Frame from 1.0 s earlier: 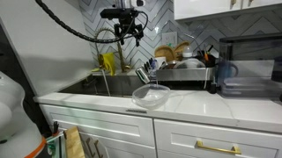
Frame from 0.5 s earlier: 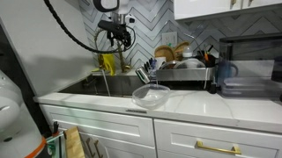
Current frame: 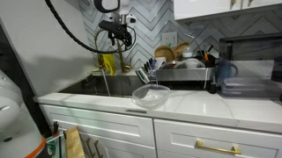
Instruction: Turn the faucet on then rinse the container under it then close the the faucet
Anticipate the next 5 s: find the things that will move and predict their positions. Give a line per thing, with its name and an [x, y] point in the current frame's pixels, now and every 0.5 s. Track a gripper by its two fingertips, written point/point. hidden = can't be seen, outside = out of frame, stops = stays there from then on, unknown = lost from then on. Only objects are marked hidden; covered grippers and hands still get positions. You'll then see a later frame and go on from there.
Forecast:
gripper: [126, 51]/[114, 46] [129, 59]/[120, 53] [131, 59]/[123, 53] [133, 60]/[125, 54] [133, 60]/[125, 53] [132, 59]/[125, 52] [130, 58]/[124, 51] [128, 58]/[122, 50] [131, 53]/[124, 46] [134, 44]/[124, 39] [133, 39]/[121, 34]

